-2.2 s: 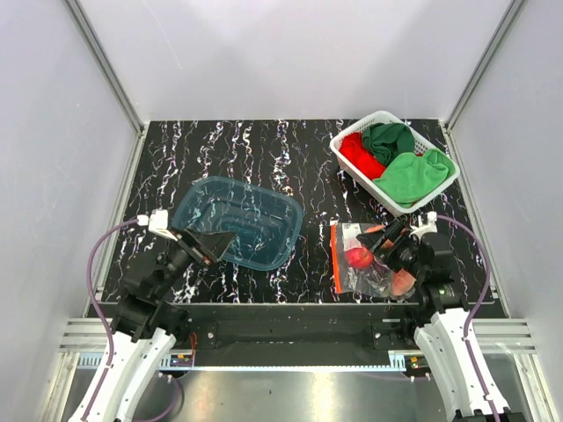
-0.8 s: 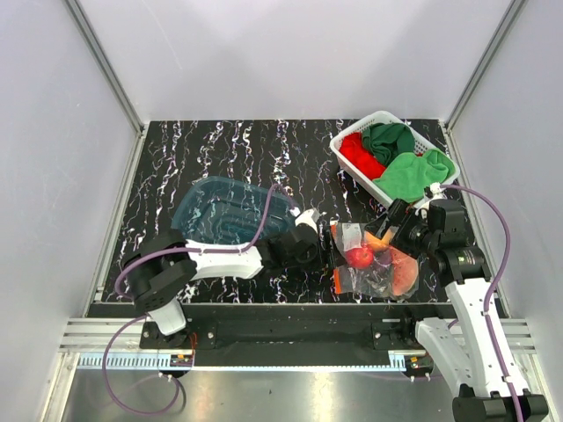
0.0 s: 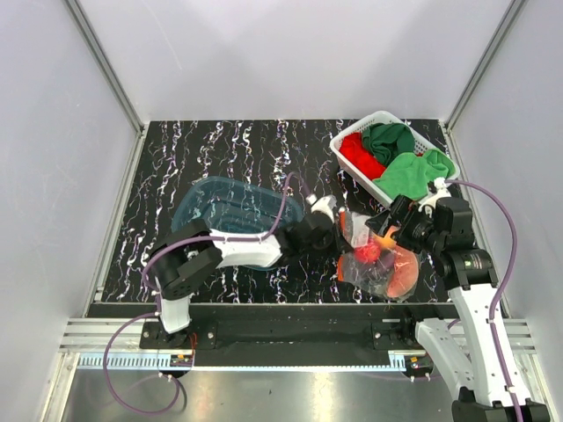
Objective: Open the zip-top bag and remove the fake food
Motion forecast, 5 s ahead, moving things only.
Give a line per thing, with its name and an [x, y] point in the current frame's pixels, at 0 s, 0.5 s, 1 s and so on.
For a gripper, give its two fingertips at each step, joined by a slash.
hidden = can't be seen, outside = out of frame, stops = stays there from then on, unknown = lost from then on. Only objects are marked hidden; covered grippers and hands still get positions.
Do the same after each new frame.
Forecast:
clear zip-top bag with orange zipper: [378, 257] [362, 247] [350, 242] [346, 247] [346, 252] [344, 250] [337, 242] [334, 246] [333, 241] [326, 247] [326, 247]
red toy apple: [367, 251] [359, 242] [351, 239] [349, 247] [347, 254] [344, 253] [339, 247] [334, 254] [333, 249] [325, 255] [325, 256]
orange toy peach: [385, 236] [380, 237] [371, 237] [369, 243] [368, 246] [366, 243] [363, 241] [363, 253] [359, 248] [356, 254] [356, 255]
toy watermelon slice: [402, 273] [371, 273] [347, 267] [340, 272] [339, 274] [336, 270] [329, 264] [326, 272] [328, 260] [320, 267] [322, 268]
purple toy onion: [384, 259] [360, 260] [345, 255] hidden hidden hidden hidden hidden hidden hidden hidden
robot's left gripper: [352, 249]/[352, 249] [348, 233]/[348, 233] [342, 228]/[342, 228] [346, 237]/[346, 237] [340, 219]/[356, 240] [355, 213]/[356, 214] [354, 218]/[354, 218] [346, 221]/[346, 221] [346, 224]/[346, 224] [343, 229]/[343, 229] [341, 229]/[341, 229]
robot's right gripper: [368, 222]/[391, 233] [374, 196]/[398, 212] [374, 180]/[395, 201] [374, 188]/[385, 198] [376, 201]/[376, 201] [374, 203]/[379, 207] [363, 196]/[388, 194] [351, 224]/[369, 210] [350, 223]/[355, 215] stops

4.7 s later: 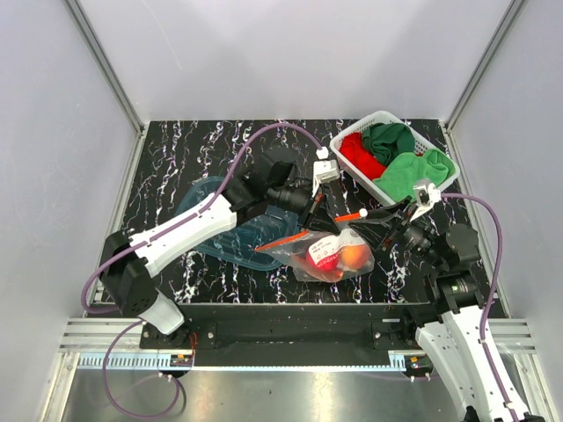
clear zip-top bag with orange zipper: [322, 248] [329, 247] [329, 251] [330, 250] [330, 250] [330, 250] [328, 250] [327, 245] [333, 243] [339, 242] [344, 243]
red toy apple: [323, 256] [327, 257] [327, 260] [328, 259] [328, 259] [328, 260] [325, 258] [324, 253] [329, 252] [335, 252] [341, 253]
orange toy peach: [354, 254] [359, 256] [358, 258] [359, 258] [359, 258] [359, 258] [356, 258] [354, 252] [360, 247] [364, 244] [368, 242]
toy watermelon slice: [318, 267] [326, 268] [326, 272] [327, 272] [327, 271] [327, 271] [325, 270] [325, 265] [328, 265] [333, 267] [340, 270]
robot's left gripper: [341, 231]/[341, 231] [342, 228]/[342, 230] [354, 205]/[359, 219] [361, 208]/[366, 214] [365, 204]/[367, 206] [364, 209]/[364, 210] [361, 210]/[361, 210] [357, 211]/[357, 211] [338, 217]/[338, 217] [294, 244]/[294, 244] [292, 258]/[293, 258]
robot's right gripper: [349, 222]/[357, 213] [351, 221]/[351, 221] [349, 223]/[349, 223] [349, 224]/[349, 224] [349, 224]/[349, 224] [349, 224]/[349, 224] [347, 223]/[347, 222] [345, 222]/[345, 222] [352, 216]/[352, 216] [365, 207]/[365, 207] [367, 205]/[367, 205]

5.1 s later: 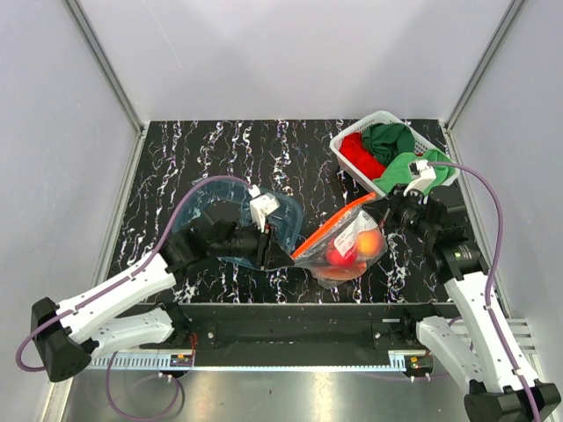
clear zip-top bag with orange zipper: [345, 244] [331, 240] [330, 240] [331, 239] [325, 247] [328, 246] [331, 247] [341, 243] [350, 241] [348, 245] [345, 248]
red toy apple: [341, 253] [326, 250] [324, 251] [326, 250] [328, 252] [331, 249] [336, 250] [343, 251] [354, 248] stops
orange toy peach: [369, 242] [358, 243] [358, 245] [357, 242] [339, 238] [335, 232] [338, 233] [343, 231] [353, 226] [351, 227] [348, 229]
toy watermelon slice: [340, 270] [330, 261] [329, 262] [330, 262] [318, 276] [318, 278] [322, 279] [333, 275] [355, 271] stops
robot's left gripper: [290, 258]/[294, 262] [287, 209]/[301, 218] [293, 217]/[303, 224] [308, 229]/[309, 230] [331, 235]/[331, 235] [335, 228]/[335, 228] [341, 231]/[341, 231] [336, 230]/[336, 230] [318, 235]/[329, 239] [340, 213]/[343, 215] [348, 223]/[350, 224]
robot's right gripper: [364, 205]/[364, 205] [347, 211]/[347, 211] [346, 212]/[346, 212] [345, 212]/[345, 212] [348, 199]/[371, 209] [356, 207]/[381, 219] [350, 226]/[365, 234] [367, 226]/[367, 226] [362, 229]/[362, 229] [356, 230]/[356, 230] [356, 229]/[356, 229]

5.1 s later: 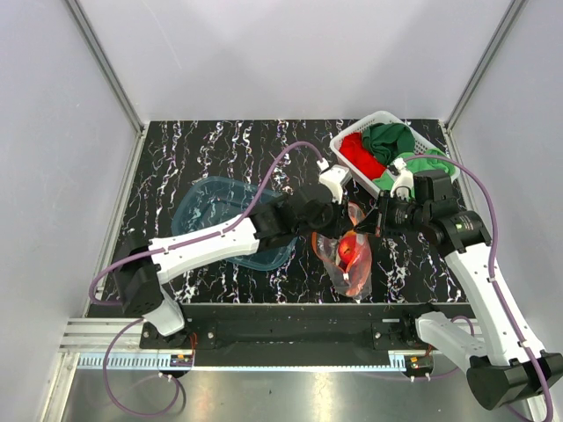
red toy apple: [351, 249] [349, 257] [349, 260] [348, 257] [345, 241] [328, 217] [262, 228] [258, 257] [261, 253] [261, 255] [260, 259]
robot's left gripper: [348, 223]/[352, 225] [339, 239]/[358, 247] [338, 244]/[365, 252] [344, 250]/[362, 256] [341, 225]/[361, 234] [318, 197]/[338, 210] [251, 224]/[272, 227] [250, 247]/[270, 249] [253, 239]/[277, 242] [258, 229]/[282, 233] [343, 206]/[349, 210]
robot's right gripper: [356, 229]/[356, 229] [358, 234]/[358, 234] [360, 239]/[360, 239] stops

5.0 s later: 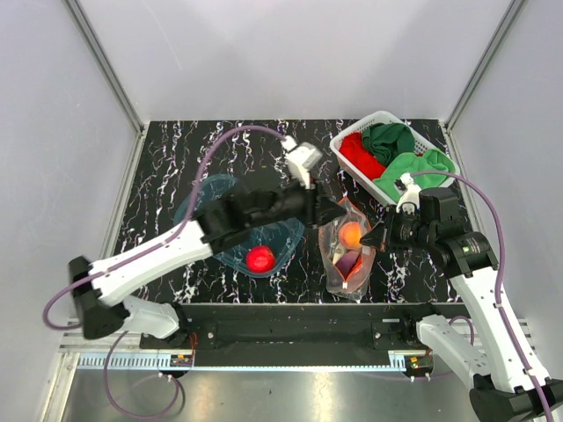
clear zip-top bag with orange zipper: [347, 249] [343, 257] [334, 264] [334, 269] [336, 271] [337, 269] [340, 264] [345, 257] [343, 251] [345, 247] [347, 246]
orange toy peach: [351, 235] [348, 243] [337, 251] [336, 256] [338, 256] [339, 254] [344, 247] [350, 236] [352, 224] [351, 207] [278, 196]
toy watermelon slice: [356, 272] [355, 281] [345, 292] [339, 293] [338, 293] [337, 293] [342, 289] [346, 283] [341, 274] [340, 269] [340, 269]
purple toy onion: [347, 261] [347, 267] [335, 279] [329, 282] [329, 281] [328, 281] [334, 277] [338, 270] [335, 263] [333, 258] [333, 258]
robot's left gripper: [339, 205]/[345, 209] [348, 230]/[351, 231] [344, 232]/[348, 234] [336, 239]/[355, 248] [333, 246]/[358, 259] [337, 260]/[361, 273] [340, 254]/[359, 266] [337, 231]/[355, 245] [327, 214]/[347, 229] [347, 197]/[366, 214] [263, 192]/[285, 200]
robot's right gripper: [362, 240]/[362, 240] [358, 243]/[358, 243] [349, 240]/[349, 240] [352, 251]/[352, 251] [356, 256]/[356, 256] [358, 258]/[358, 258] [362, 253]/[362, 253] [363, 236]/[363, 236] [375, 244]/[375, 244] stops

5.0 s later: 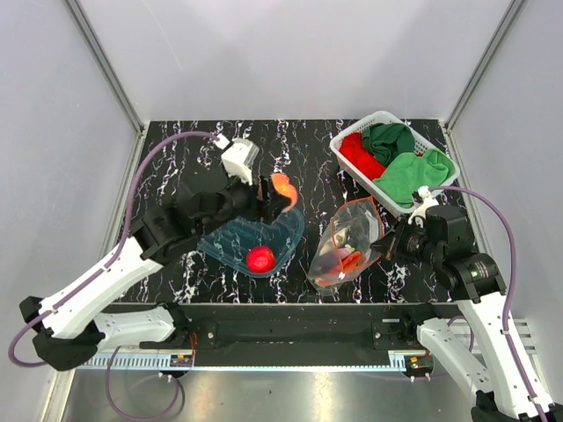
clear zip-top bag with orange zipper: [347, 246] [347, 246] [347, 246] [347, 246] [345, 247] [345, 249] [350, 256] [337, 250] stops
orange toy peach: [279, 193] [266, 228] [272, 234] [276, 231] [276, 230] hidden hidden hidden hidden [275, 229] [275, 229]
toy watermelon slice: [340, 269] [340, 269] [340, 269] [340, 269] [340, 270] [344, 273] [361, 277] [343, 270] [332, 267] stops
purple toy onion: [333, 258] [333, 258] [333, 258] [333, 258] [336, 258] [340, 260] [351, 271] hidden hidden hidden hidden
robot's left gripper: [268, 189]/[290, 198] [252, 225]/[273, 228] [258, 229]/[284, 233] [267, 218]/[288, 223] [347, 204]/[354, 210] [358, 230]/[359, 230] [343, 245]/[344, 246] [335, 242]/[340, 245] [332, 257]/[339, 261] [320, 252]/[330, 257] [315, 252]/[329, 261]
robot's right gripper: [373, 246]/[373, 246] [373, 246]/[373, 246] [373, 246]/[373, 246] [372, 247]/[372, 247] [368, 248]/[368, 248] [366, 243]/[366, 243] [362, 237]/[362, 237] [348, 225]/[348, 225] [352, 239]/[352, 239] [354, 243]/[354, 243] [355, 245]/[355, 245]

